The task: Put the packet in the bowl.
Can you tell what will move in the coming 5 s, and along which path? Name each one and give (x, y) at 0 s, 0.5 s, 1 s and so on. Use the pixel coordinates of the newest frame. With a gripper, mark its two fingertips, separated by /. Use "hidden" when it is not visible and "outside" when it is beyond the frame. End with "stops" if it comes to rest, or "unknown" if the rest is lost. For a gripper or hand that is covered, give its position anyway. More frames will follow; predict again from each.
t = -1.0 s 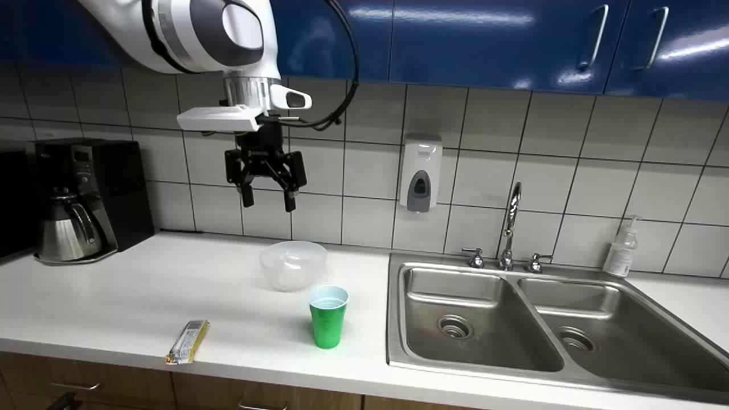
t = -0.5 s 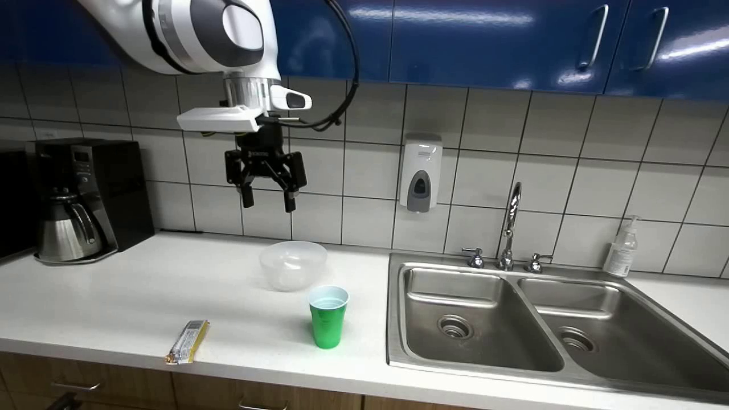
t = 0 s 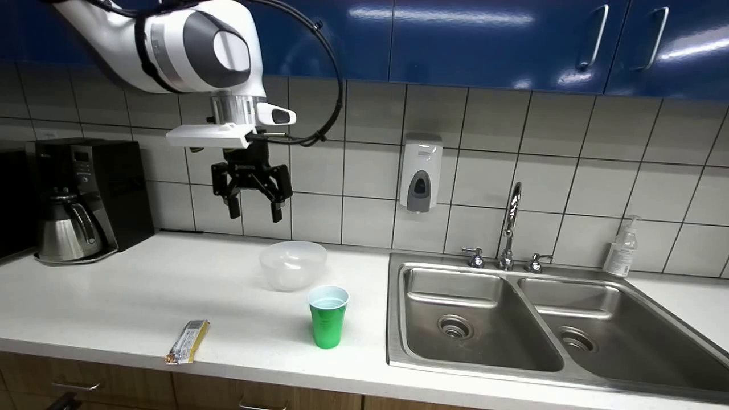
yellow and silver snack packet: (188, 342) (188, 342) (188, 342) (188, 342) (188, 342) (188, 342) (188, 342) (188, 342) (188, 342) (190, 335) (194, 324)
gripper: (278, 220)/(238, 218) (255, 239)/(214, 239) (233, 263)/(191, 264) (225, 283)/(180, 286) (215, 301)/(169, 307) (212, 318)/(167, 325) (213, 323)/(169, 331) (213, 324)/(170, 332) (210, 330)/(166, 338) (212, 336)/(173, 343) (204, 340)/(184, 344)

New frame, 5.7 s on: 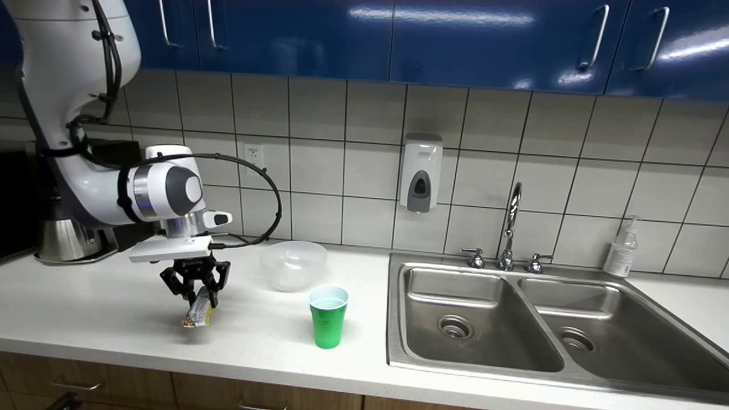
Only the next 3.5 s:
yellow and silver snack packet: (199, 309) (227, 288) (255, 268) (277, 255) (287, 259) (294, 269) stops
gripper: (214, 305)/(196, 308) (245, 265)/(229, 267) (269, 252)/(254, 253) (291, 253)/(279, 254) (301, 257)/(289, 258) (305, 249)/(282, 251) (284, 254)/(257, 256) (257, 274)/(226, 276)

